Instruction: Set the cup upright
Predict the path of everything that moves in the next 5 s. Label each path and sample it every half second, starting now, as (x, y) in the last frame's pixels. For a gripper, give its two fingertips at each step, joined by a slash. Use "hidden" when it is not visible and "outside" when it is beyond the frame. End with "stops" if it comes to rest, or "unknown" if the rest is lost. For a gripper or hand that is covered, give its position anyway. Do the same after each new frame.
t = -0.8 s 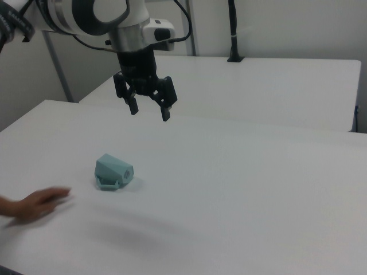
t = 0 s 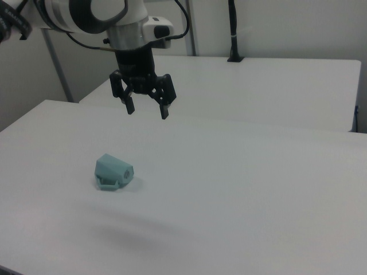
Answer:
teal hexagonal cup: (114, 172) (114, 172) (114, 172) (114, 172) (114, 172) (114, 172) (114, 173) (114, 173) (116, 159) (118, 143) (122, 135)
gripper: (163, 117)/(132, 112) (117, 109)/(96, 111) (92, 111)/(80, 120) (79, 124)/(74, 138) (86, 138)/(83, 154) (100, 147)/(97, 164) (111, 158)/(109, 170) (115, 160)/(115, 163) (115, 158)/(115, 160) (117, 138)/(116, 139) (135, 129)/(134, 128)

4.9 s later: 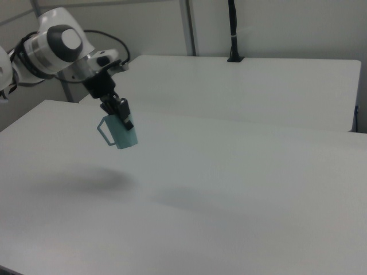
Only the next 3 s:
teal hexagonal cup: (120, 131) (130, 148) (140, 166) (150, 183) stops
gripper: (129, 128)/(128, 128) (161, 160)/(159, 159) (162, 183)/(161, 181) (162, 189)/(160, 187) (167, 183)/(152, 170) (159, 122)/(136, 113) (155, 124)/(126, 120)

